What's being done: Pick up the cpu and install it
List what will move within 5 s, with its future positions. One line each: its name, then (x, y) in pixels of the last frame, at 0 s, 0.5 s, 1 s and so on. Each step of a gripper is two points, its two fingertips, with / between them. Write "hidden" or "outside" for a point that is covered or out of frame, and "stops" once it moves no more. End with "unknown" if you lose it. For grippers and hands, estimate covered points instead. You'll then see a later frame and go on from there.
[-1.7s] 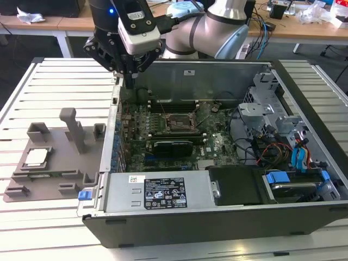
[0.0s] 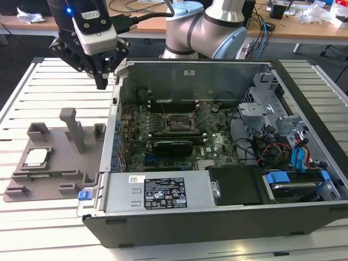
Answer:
gripper: (104, 88)/(104, 88) (99, 88)/(99, 88) (95, 88)/(94, 88) (90, 88)/(90, 88) (83, 89)/(83, 89) (75, 89)/(74, 89) (70, 89)/(70, 89) (62, 89)/(62, 89) (56, 89)/(56, 89) (49, 89)/(49, 89) (43, 90)/(43, 90)

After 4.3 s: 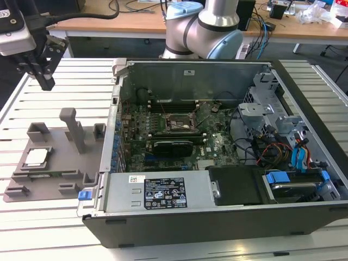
gripper: (52, 89)/(52, 89) (45, 90)/(45, 90) (41, 90)/(40, 90) (36, 90)/(35, 90) (29, 90)/(29, 90) (22, 90)/(22, 90) (17, 90)/(17, 90) (11, 91)/(10, 91) (5, 91)/(5, 91) (1, 91)/(1, 91) outside

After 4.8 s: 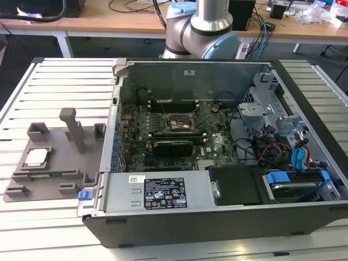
gripper: outside outside outside (5, 90)/outside (13, 89)/outside (12, 90)/outside (12, 92)/outside (13, 93)/outside (14, 95)/outside (15, 97)/outside (16, 98)/outside

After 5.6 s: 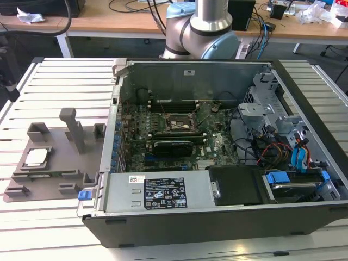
gripper: (17, 101)/outside (19, 103)/outside (20, 105)/outside (21, 106)/outside (22, 108)/outside (24, 110)/outside (25, 112)/outside (25, 112)/outside stops

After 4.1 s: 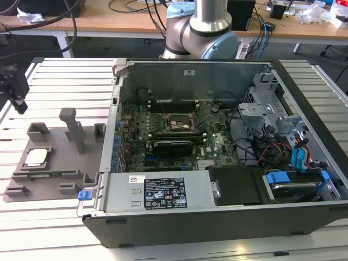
gripper: (25, 113)/outside (26, 114)/outside (26, 114)/outside (27, 115)/outside (28, 117)/(1, 117) (29, 118)/(2, 119) (30, 120)/(3, 120) (31, 121)/(5, 122) (32, 123)/(6, 123) stops

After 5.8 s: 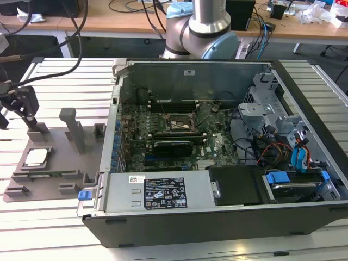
gripper: (35, 127)/(9, 128) (36, 129)/(10, 129) (36, 130)/(11, 130) (37, 131)/(12, 131) (38, 132)/(13, 133) (40, 135)/(15, 135) (40, 137)/(16, 138) (40, 141)/(15, 142) (43, 145)/(19, 147) (48, 150)/(24, 152) (50, 154)/(26, 156)

